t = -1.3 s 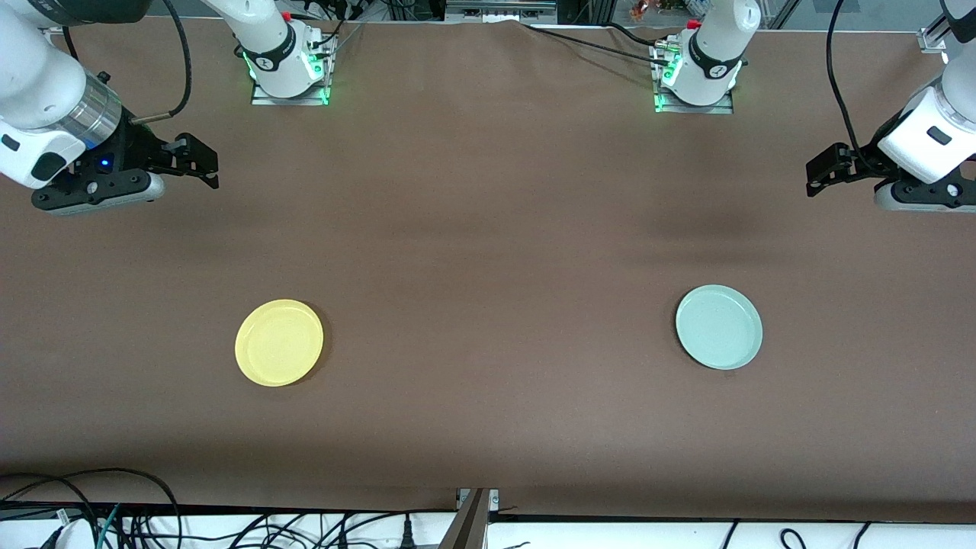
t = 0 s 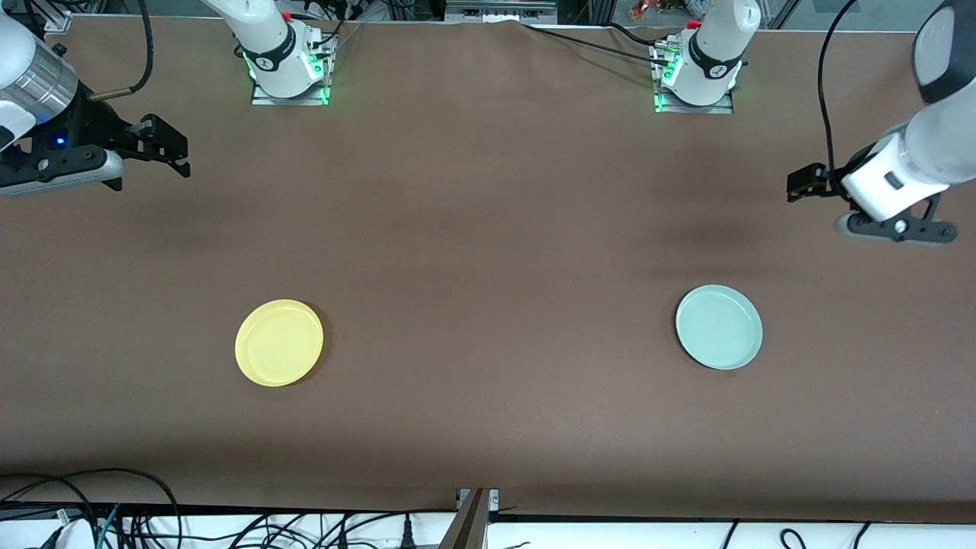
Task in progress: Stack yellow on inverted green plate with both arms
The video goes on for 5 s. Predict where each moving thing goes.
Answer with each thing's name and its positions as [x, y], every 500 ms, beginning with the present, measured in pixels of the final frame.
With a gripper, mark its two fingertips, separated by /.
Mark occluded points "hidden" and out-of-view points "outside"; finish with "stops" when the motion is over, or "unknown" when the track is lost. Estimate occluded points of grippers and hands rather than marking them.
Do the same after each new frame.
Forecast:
pale green plate: [718, 326] [718, 326] [718, 326] [718, 326] [718, 317] [711, 317] [690, 311] [667, 305] [644, 298] [631, 289] [602, 280]
robot's left gripper: [790, 197]/[848, 203] [747, 288]/[791, 306] [745, 321]/[783, 345] [742, 327]/[774, 349] [750, 337]/[756, 341] [746, 342]/[747, 343] [731, 342]/[732, 343] [688, 321]/[689, 322] [657, 303]/[658, 304] [638, 289]/[639, 289] [581, 272]/[593, 277]
robot's right gripper: [122, 185]/[184, 173] [121, 187]/[183, 173] [114, 191]/[175, 178] [116, 193]/[177, 180] [115, 193]/[176, 181] [114, 193]/[174, 182] [116, 197]/[175, 185] [122, 210]/[181, 199] [119, 232]/[175, 224] [162, 297]/[210, 289] [204, 341]/[246, 334]

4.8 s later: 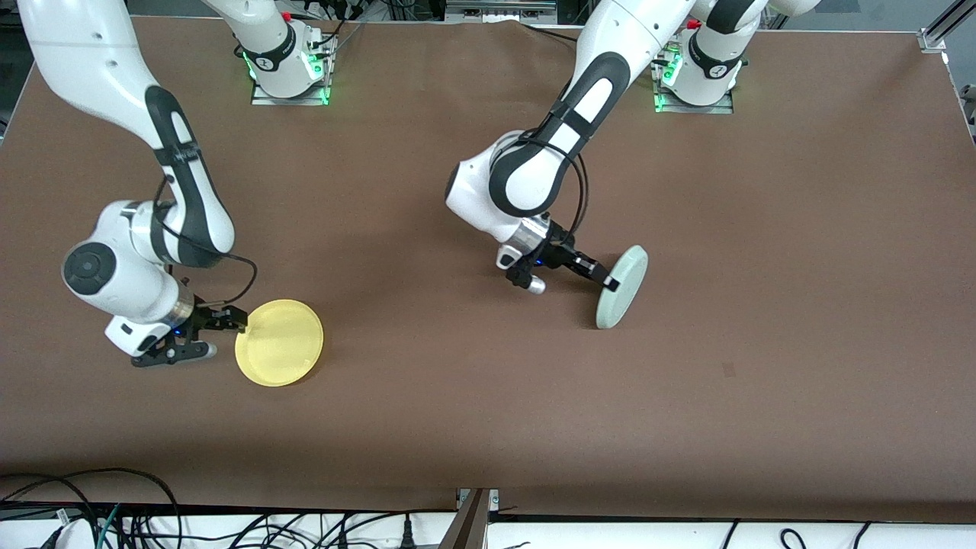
yellow plate: [279, 342] [279, 342] [280, 341] [289, 337] [334, 324] [414, 307] [494, 289] [566, 274] [565, 280] stops
pale green plate: [621, 287] [573, 273] [556, 286] stops
robot's left gripper: [614, 284]/[618, 285] [541, 262]/[571, 272] [523, 290]/[564, 297] [502, 301]/[543, 305] [574, 316]/[619, 322] [732, 300]/[786, 316] [787, 229]/[847, 245] [818, 213]/[881, 224] [821, 204]/[883, 209] [814, 204]/[876, 209] [822, 205]/[883, 208]
robot's right gripper: [196, 335]/[239, 328] [214, 343]/[246, 337] [236, 346]/[243, 345] [239, 344]/[240, 343] [292, 328]/[293, 328] [421, 289]/[422, 289] [523, 253]/[524, 254] [526, 261]/[527, 261] [522, 273]/[525, 273] [498, 279]/[528, 286] [361, 255]/[409, 268]

